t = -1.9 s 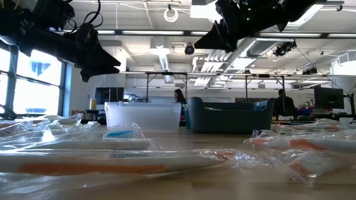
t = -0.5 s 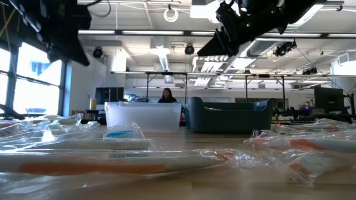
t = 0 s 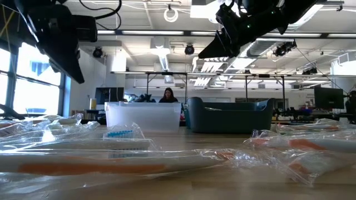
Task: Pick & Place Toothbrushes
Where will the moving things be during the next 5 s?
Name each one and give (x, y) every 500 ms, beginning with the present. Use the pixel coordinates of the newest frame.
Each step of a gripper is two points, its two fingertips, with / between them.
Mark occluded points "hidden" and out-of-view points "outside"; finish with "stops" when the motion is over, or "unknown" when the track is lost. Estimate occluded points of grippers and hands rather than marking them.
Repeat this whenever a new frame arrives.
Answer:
robot's left gripper: (83, 82)/(83, 82) (65, 82)/(65, 81) (48, 91)/(48, 91) (52, 102)/(53, 102) (45, 107)/(46, 107) (9, 127)/(24, 118) outside outside outside outside/(8, 125) outside
robot's right gripper: (199, 57)/(199, 57) (201, 61)/(201, 61) (196, 49)/(196, 49) (196, 52)/(197, 52) (198, 55)/(198, 55) (199, 56)/(199, 57) (199, 57)/(199, 57) (200, 58)/(200, 59) (199, 63)/(199, 63) (197, 70)/(197, 70) (197, 69)/(197, 69)

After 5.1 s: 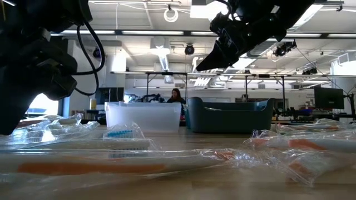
wrapped purple toothbrush: (25, 131) (25, 131) (26, 131) (27, 130) (28, 129) (33, 125) (48, 108) (86, 78) (118, 55) (133, 58) (139, 74)
robot's left gripper: outside outside/(0, 136) outside/(2, 139) (2, 140)/(6, 139) (18, 133)/(21, 131) (45, 132)/(46, 130) (91, 103)/(91, 100) (129, 33)/(128, 30) (141, 4)/(141, 1) (153, 20)/(153, 18) (155, 40)/(156, 39)
robot's right gripper: (197, 69)/(197, 69) (197, 69)/(197, 69) (197, 70)/(197, 70) (197, 70)/(197, 70) (197, 70)/(197, 70) (197, 70)/(197, 70) (199, 64)/(199, 64) (213, 32)/(213, 32) (220, 20)/(220, 20) (222, 24)/(222, 24) (223, 27)/(223, 27)

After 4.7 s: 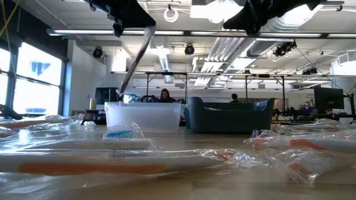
wrapped purple toothbrush: (137, 61) (140, 82) (141, 96) (140, 104) (140, 112) (139, 120) stops
robot's left gripper: (155, 26)/(156, 25) (157, 51)/(157, 50) (168, 73)/(169, 72) (166, 85)/(166, 84) (167, 93)/(168, 93) (165, 94)/(168, 92) (165, 94)/(168, 92) (170, 90)/(170, 90) (155, 77)/(155, 76) (130, 57)/(130, 57) (109, 52)/(109, 52)
robot's right gripper: (223, 27)/(223, 27) (223, 27)/(223, 28) (224, 28)/(224, 28) (226, 33)/(226, 33) (226, 33)/(226, 33) (226, 33)/(226, 33) (227, 34)/(227, 34) (227, 38)/(227, 38) (234, 23)/(234, 23) (246, 25)/(246, 25) (254, 22)/(254, 22)

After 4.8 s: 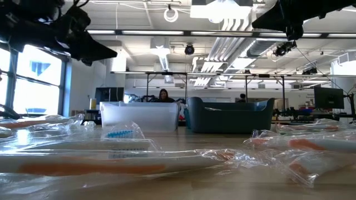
robot's left gripper: (117, 53)/(117, 53) (103, 56)/(103, 56) (102, 56)/(102, 56) (105, 51)/(105, 51) (104, 58)/(104, 58) (105, 55)/(105, 55) stops
robot's right gripper: (252, 25)/(252, 25) (256, 17)/(256, 17) (253, 21)/(253, 21) (239, 18)/(239, 19) (248, 39)/(248, 39) (307, 65)/(307, 65) (353, 82)/(353, 82) outside outside outside outside

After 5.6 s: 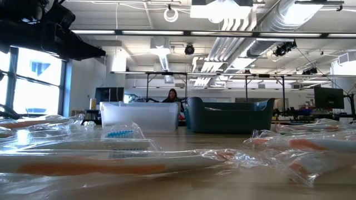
wrapped blue toothbrush: hidden hidden hidden hidden hidden hidden (313, 62) (302, 54) (292, 46) (272, 50) (253, 51)
robot's left gripper: (106, 53)/(106, 53) (106, 53)/(106, 53) (106, 53)/(106, 53) (106, 53)/(106, 53) (106, 52)/(106, 52) (106, 52)/(106, 52) (107, 50)/(107, 50) (108, 49)/(108, 49) (108, 49)/(108, 49) (108, 49)/(108, 49) (115, 49)/(115, 49)
robot's right gripper: outside outside outside outside outside outside (315, 77)/(315, 77) (290, 56)/(290, 57) (291, 47)/(291, 47) (268, 58)/(268, 58) (249, 60)/(249, 60)

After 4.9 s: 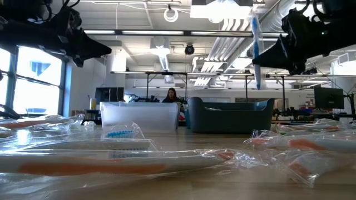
wrapped blue toothbrush: (256, 52) (240, 48) (226, 52) (207, 46) (197, 49) (197, 49) (197, 50) (197, 50) (197, 51) stops
robot's left gripper: (112, 50)/(112, 50) (128, 52)/(128, 52) (147, 53)/(147, 53) (160, 53)/(160, 53) (160, 45)/(160, 45) (164, 49)/(164, 49) (164, 50)/(164, 48) (166, 48)/(167, 42) (191, 49)/(191, 43) (201, 46)/(203, 42) (206, 52)/(206, 50)
robot's right gripper: (252, 62)/(253, 63) (235, 58)/(235, 58) (222, 57)/(222, 58) (200, 56)/(200, 56) (193, 58)/(193, 58) (193, 58)/(193, 59) (193, 59)/(193, 60) (194, 60)/(194, 60) (194, 61)/(194, 62) stops

